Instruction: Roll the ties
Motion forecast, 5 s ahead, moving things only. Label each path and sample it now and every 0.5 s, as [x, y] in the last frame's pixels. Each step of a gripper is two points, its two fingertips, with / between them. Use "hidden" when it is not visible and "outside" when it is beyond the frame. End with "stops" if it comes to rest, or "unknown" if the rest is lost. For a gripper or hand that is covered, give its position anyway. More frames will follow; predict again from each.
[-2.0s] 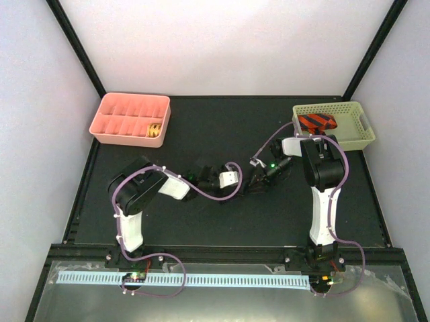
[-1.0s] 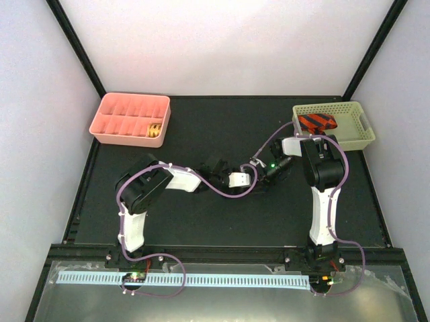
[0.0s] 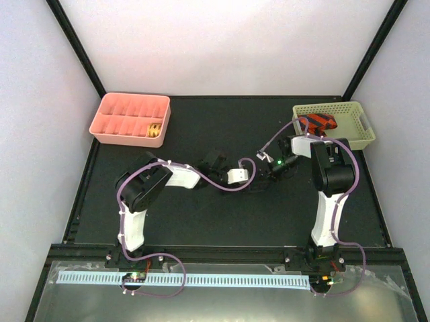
left gripper: [248, 184]/[244, 191] [245, 183]/[238, 191] [245, 182]/[238, 191] [245, 182]/[238, 191] [244, 183]/[235, 192] [243, 183]/[233, 194] [247, 183]/[237, 194] [250, 183]/[242, 193] stops

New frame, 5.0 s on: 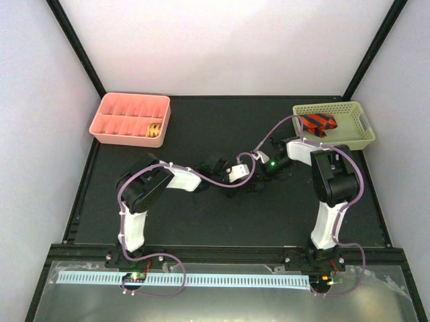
left gripper: [249, 183]/[241, 193] [249, 184]/[241, 194] [249, 184]/[242, 193] [247, 184]/[240, 194] [247, 184]/[239, 194] [248, 184]/[241, 194] [250, 185]/[244, 194] [250, 186]/[244, 195] [242, 185]/[231, 198] [242, 183]/[234, 196] [249, 183]/[244, 195]

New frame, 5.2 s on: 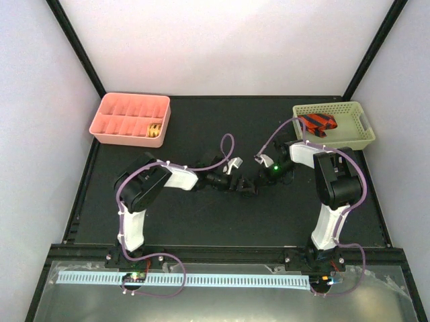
black tie: [248, 187] [249, 188] [250, 188] [251, 188] [251, 188] [250, 189] [246, 189] [231, 178] [207, 158] [195, 150] [164, 131]
left gripper: [251, 183]/[249, 194] [253, 183]/[248, 194] [255, 184]/[247, 194] [258, 186]/[250, 195] [259, 188]/[253, 195] [257, 188]/[250, 196] [253, 188]/[246, 196] [237, 178]/[230, 187] [212, 160]/[203, 172] [202, 153]/[193, 166] [170, 134]/[162, 146]
right gripper: [253, 181]/[256, 186] [253, 182]/[257, 187] [254, 182]/[258, 187] [255, 183]/[258, 188] [255, 183]/[259, 188] [255, 183]/[259, 188] [252, 181]/[256, 187] [250, 179]/[256, 184] [250, 176]/[259, 181] [248, 169]/[257, 174] [247, 171]/[256, 175]

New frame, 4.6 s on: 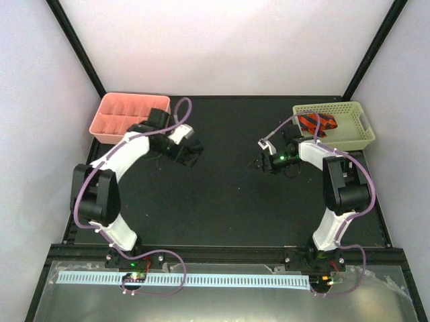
black tie: [194, 150] [153, 125] [141, 124] stops
left gripper: [201, 152]/[191, 166] [159, 127]/[151, 138] [147, 125]/[140, 134] [146, 126]/[139, 134] [146, 128]/[139, 134] [146, 128]/[139, 134] [147, 124]/[140, 129] [148, 121]/[140, 125] [148, 121]/[139, 124] [149, 120]/[140, 124] [151, 107]/[144, 116]
right gripper: [248, 167]/[256, 172] [247, 172]/[255, 176] [246, 176]/[255, 181] [246, 177]/[255, 182] [246, 178]/[255, 183] [247, 178]/[255, 184] [247, 179]/[255, 184] [247, 179]/[255, 185] [247, 179]/[255, 185] [246, 176]/[255, 181] [246, 164]/[255, 168]

